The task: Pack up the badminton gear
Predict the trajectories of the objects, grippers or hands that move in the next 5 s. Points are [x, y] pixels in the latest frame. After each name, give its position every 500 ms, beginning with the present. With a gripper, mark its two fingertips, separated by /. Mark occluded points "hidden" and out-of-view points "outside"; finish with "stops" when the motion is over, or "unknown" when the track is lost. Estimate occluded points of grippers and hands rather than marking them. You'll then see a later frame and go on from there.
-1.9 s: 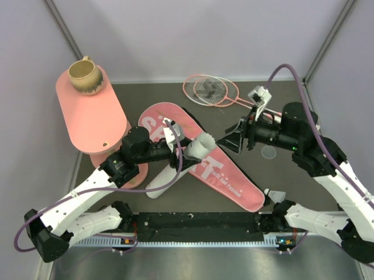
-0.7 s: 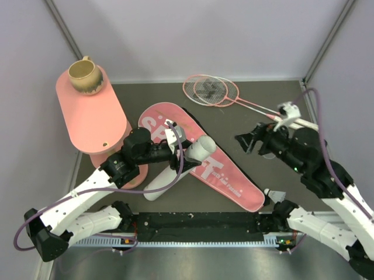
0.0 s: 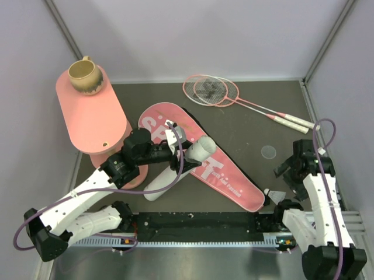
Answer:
white shuttlecock: [275, 195] [275, 195] [272, 189] [270, 181] [248, 139] [223, 143] [213, 145] [212, 146] hidden hidden hidden
robot's right gripper: [279, 178]/[295, 196] [268, 183]/[282, 200] [260, 175]/[271, 188] [267, 176]/[267, 176] [245, 135]/[245, 135] [218, 142]/[218, 142] [211, 148]/[218, 141] [214, 138]/[223, 134] [199, 153]/[209, 150] [202, 152]/[212, 148] [214, 143]/[226, 141]

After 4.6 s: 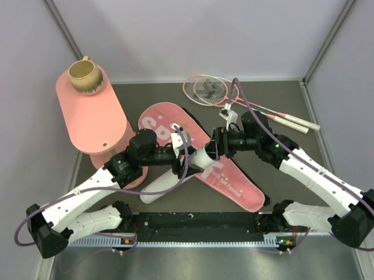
clear round tube lid: hidden hidden [268, 152] [268, 153] [268, 154] [255, 148] [225, 149] [215, 153] [213, 156] [212, 157] [211, 160]
robot's left gripper: [199, 153]/[203, 169] [199, 151]/[203, 167] [199, 151]/[203, 166] [199, 151]/[204, 166] [201, 148]/[206, 163] [198, 150]/[203, 165] [198, 151]/[203, 167] [199, 153]/[203, 169] [199, 156]/[203, 172] [200, 157]/[202, 174] [198, 160]/[201, 176]
robot's right gripper: [199, 156]/[209, 153] [233, 131]/[246, 132] [263, 143]/[273, 147] [263, 148]/[266, 150] [263, 149]/[263, 149] [248, 141]/[248, 141] [222, 154]/[222, 154] [215, 158]/[215, 158] [211, 160]/[211, 160] [208, 161]/[208, 161] [209, 163]/[209, 163]

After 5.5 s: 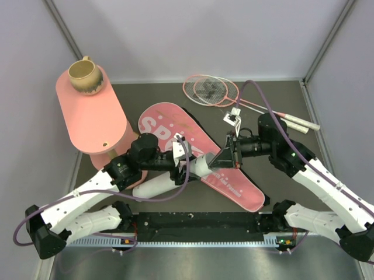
white shuttlecock tube: [175, 177] [175, 178] [176, 178] [176, 178] [176, 177] [178, 176] [183, 172] [190, 164] [196, 157] [203, 153] [244, 129]
clear round tube lid: [211, 162] [211, 167] [211, 170] [210, 168] [208, 168] [209, 167] [209, 152] [206, 127] [202, 104] [199, 96] [239, 77]
robot's left gripper: [198, 161]/[201, 177] [199, 163]/[200, 181] [199, 166]/[199, 184] [198, 164]/[199, 182] [197, 164]/[198, 182] [198, 163]/[198, 182] [198, 154]/[202, 171] [199, 124]/[208, 133] [197, 116]/[206, 121] [193, 117]/[203, 119] [163, 119]/[179, 127]
robot's right gripper: [208, 166]/[208, 166] [207, 171]/[207, 171] [209, 176]/[209, 176] [206, 173]/[206, 173] [203, 173]/[203, 173] [211, 166]/[210, 156] [216, 171]/[223, 160] [189, 171]/[197, 157] [186, 165]/[194, 153] [189, 161]/[196, 155] [243, 124]/[256, 124]

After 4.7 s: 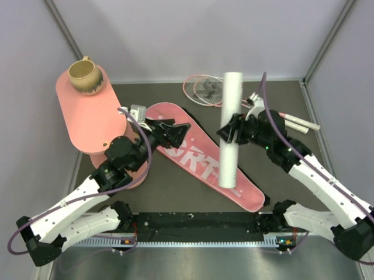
white shuttlecock tube: [230, 130] [256, 128] [268, 136] [274, 149] stops
clear round tube lid: [234, 74] [244, 80] [252, 94] [258, 110] hidden [258, 111] stops
pink racket bag: [199, 155] [199, 155] [199, 155] [199, 155] [199, 155] [199, 155] [199, 155] [195, 159] [195, 160] stops
robot's left gripper: [175, 119]/[190, 123] [168, 118]/[184, 129] [166, 126]/[181, 139] [167, 127]/[182, 139] [169, 127]/[183, 139] [186, 135]/[197, 148] [198, 141]/[210, 152] [193, 139]/[208, 139] [199, 139]/[210, 134] [198, 139]/[210, 135] [200, 141]/[200, 141]
robot's right gripper: [218, 132]/[229, 131] [252, 125]/[266, 122] [263, 152]/[275, 146] [265, 153]/[282, 146] [254, 137]/[275, 131] [211, 148]/[224, 146] [213, 155]/[225, 153] [216, 159]/[221, 158] [214, 158]/[218, 157] [219, 154]/[224, 153] [219, 155]/[225, 154]

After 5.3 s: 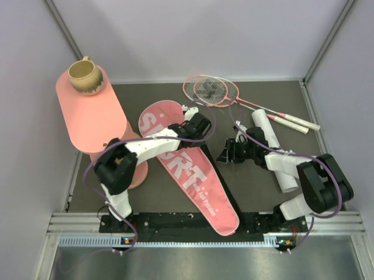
white shuttlecock tube: [275, 150] [275, 150] [275, 150] [275, 150] [275, 150] [275, 150] [275, 150] [275, 150] [275, 152] [276, 159] [276, 164]
pink racket bag: [189, 163] [195, 160] [200, 159] [203, 158] [201, 157] [199, 154] [191, 150] [188, 152] [192, 155] [193, 157] [194, 158]
robot's left gripper: [198, 142]/[198, 142] [205, 138]/[205, 138] [198, 137]/[198, 137] [188, 135]/[201, 136] [193, 137]/[197, 138] [182, 129]/[182, 129] [185, 131]/[185, 131] [187, 134]/[187, 134] [191, 131]/[191, 131] [191, 136]/[191, 136] [193, 137]/[193, 137]
robot's right gripper: [217, 159]/[224, 159] [206, 158]/[213, 158] [205, 151]/[205, 151] [202, 148]/[202, 148] [201, 148]/[201, 148] [209, 137]/[209, 137] [198, 133]/[209, 129] [248, 92]/[262, 93] [252, 115]/[269, 116] [256, 131]/[271, 129] [258, 149]/[270, 147]

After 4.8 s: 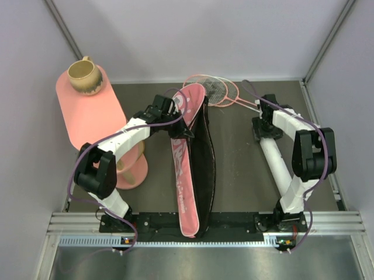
pink racket bag: [194, 158] [194, 159] [197, 159] [198, 158] [196, 156] [194, 153] [193, 150] [192, 148] [191, 149] stops
pink and white badminton racket: [242, 104] [242, 104] [242, 104] [241, 105] [241, 105] [243, 95] [243, 89] [226, 116] [220, 123] [216, 126] [213, 128]
robot's left gripper: [193, 136]/[193, 136] [193, 137]/[193, 137] [195, 136]/[195, 136] [197, 135]/[197, 135] [194, 134]/[194, 134] [190, 130]/[190, 130] [185, 127]/[185, 127] [181, 126]/[181, 126] [180, 125]/[180, 125] [180, 128]/[180, 128] [181, 128]/[181, 128]
robot's right gripper: [260, 142]/[273, 140] [255, 141]/[272, 138] [248, 101]/[257, 98] [248, 108]/[252, 106] [248, 110]/[249, 110] [245, 109]/[246, 109] [255, 90]/[255, 89] [228, 118]/[228, 118] [220, 132]/[220, 132] [213, 127]/[216, 128] [210, 122]/[210, 122]

